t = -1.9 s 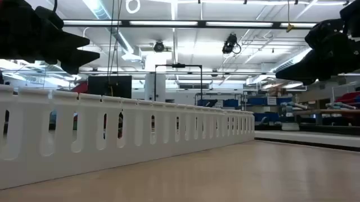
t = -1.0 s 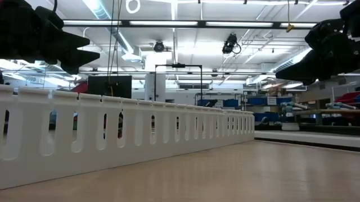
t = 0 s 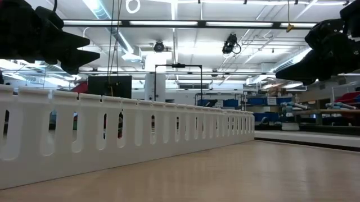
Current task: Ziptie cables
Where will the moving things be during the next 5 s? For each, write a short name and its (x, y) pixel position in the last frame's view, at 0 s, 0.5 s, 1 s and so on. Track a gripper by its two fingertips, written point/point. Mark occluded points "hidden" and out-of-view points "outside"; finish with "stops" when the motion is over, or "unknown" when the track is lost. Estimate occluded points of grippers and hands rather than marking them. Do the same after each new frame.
robot's right gripper: (277, 75)/(277, 75) (277, 75)/(277, 75) (277, 75)/(277, 75) (277, 75)/(277, 75) (277, 75)/(277, 75) (277, 75)/(277, 75) (276, 75)/(276, 75) (276, 75)/(276, 75) (276, 75)/(276, 75) (275, 66)/(275, 66) (244, 52)/(244, 52)

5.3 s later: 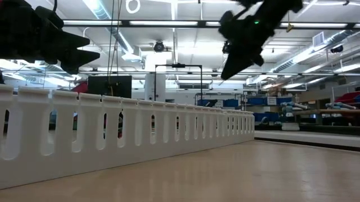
white slotted cable duct: (115, 131) (115, 131) (115, 131) (115, 131) (101, 130) (77, 130) (73, 130) stops
robot's left gripper: (100, 55)/(89, 44) (100, 55)/(89, 44) (100, 54)/(89, 43) (100, 54)/(89, 43) (100, 53)/(90, 40) (100, 51)/(90, 38) (100, 51)/(90, 38) (101, 40)/(92, 23) (113, 62)/(111, 49) (124, 68)/(123, 55) (142, 74)/(140, 65)
robot's right gripper: (222, 77)/(222, 78) (202, 99)/(207, 101) (228, 113)/(233, 114) (242, 113)/(246, 114) (199, 136)/(201, 137) (156, 111)/(156, 111) (183, 79)/(183, 79) (253, 93)/(254, 93) (244, 108)/(244, 108) (232, 100)/(232, 100) (232, 121)/(235, 122)

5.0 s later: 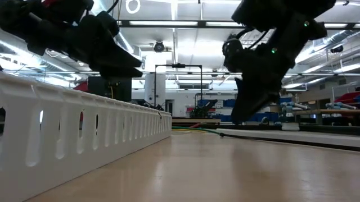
black zip tie: (294, 143) (291, 143) (290, 128) (264, 112) (262, 120) (259, 129) (256, 137) (251, 133) (243, 121) (240, 103) (239, 89)
robot's left gripper: (142, 74)/(140, 65) (143, 76)/(141, 66) (144, 75)/(142, 65) (161, 64)/(164, 47) (165, 69)/(167, 51) (164, 69)/(167, 54) (143, 82)/(145, 68) (140, 84)/(142, 71) (140, 87)/(140, 73) (142, 77)/(138, 61) (164, 51)/(162, 39)
robot's right gripper: (232, 121)/(235, 122) (238, 146)/(238, 146) (222, 116)/(222, 116) (197, 66)/(197, 66) (194, 62)/(194, 62) (195, 104)/(197, 105) (195, 107)/(199, 109) (194, 131)/(197, 130) (189, 117)/(189, 117) (193, 72)/(193, 72) (190, 50)/(190, 50)

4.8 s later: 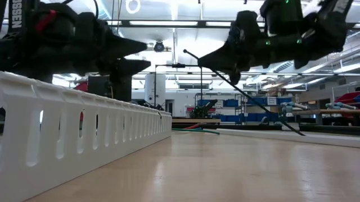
black zip tie: (245, 94) (232, 82) (219, 71) (221, 69) (223, 71) (223, 68) (221, 67) (221, 68) (222, 69) stops
robot's left gripper: (152, 62)/(147, 48) (175, 29)/(169, 14) (186, 6)/outside (191, 3)/outside (190, 3)/outside (189, 1)/outside (190, 3)/(189, 2) (190, 5)/(190, 4) (190, 5)/(190, 4) (191, 9)/(191, 7) (192, 13)/(191, 11)
robot's right gripper: (198, 61)/(198, 61) (187, 27)/(187, 27) (188, 21)/(188, 21) (193, 16)/(193, 16) (192, 22)/(192, 22) (193, 21)/(193, 21) (192, 19)/(192, 19) stops

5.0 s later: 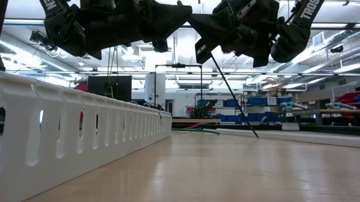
black zip tie: (219, 71) (222, 71) (222, 69) (223, 69) (214, 75) (215, 79) (220, 90) (207, 101) (201, 105) stops
robot's left gripper: (192, 13)/(191, 11) (192, 11)/(191, 9) (191, 8)/(190, 6) (189, 6)/(189, 6) (191, 10)/(191, 10) (192, 20)/(192, 20) (178, 38)/(178, 38) (174, 61)/(174, 61) (173, 66)/(173, 66) (172, 69)/(172, 69) (175, 68)/(175, 68)
robot's right gripper: (190, 17)/(190, 17) (190, 19)/(190, 19) (192, 19)/(192, 19) (193, 18)/(193, 18) (189, 24)/(187, 26) (190, 26)/(187, 31) (186, 48)/(184, 52) (183, 78)/(184, 79) (183, 65)/(184, 66) (183, 66)/(184, 65) (179, 80)/(181, 79)

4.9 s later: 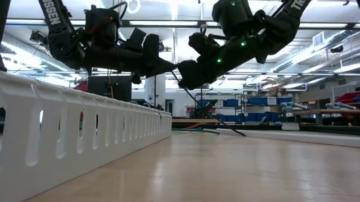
black zip tie: (200, 105) (198, 105) (195, 104) (196, 101) (213, 89) (209, 83) (213, 80) (214, 77) (212, 77) (214, 79) (217, 79)
robot's left gripper: (175, 67)/(175, 67) (175, 67)/(175, 67) (175, 64)/(175, 64) (177, 66)/(179, 64) (163, 65)/(165, 61) (170, 51)/(167, 46) (176, 32)/(172, 27) (176, 27)/(171, 23) (175, 26)/(172, 22) (185, 26)/(181, 23) (183, 22)/(179, 18)
robot's right gripper: (180, 83)/(182, 82) (178, 80)/(180, 79) (175, 80)/(175, 80) (174, 79)/(174, 79) (186, 70)/(186, 70) (186, 53)/(186, 53) (191, 46)/(191, 46) (191, 42)/(191, 42) (188, 45)/(188, 45) (189, 45)/(189, 45) (193, 43)/(193, 43)

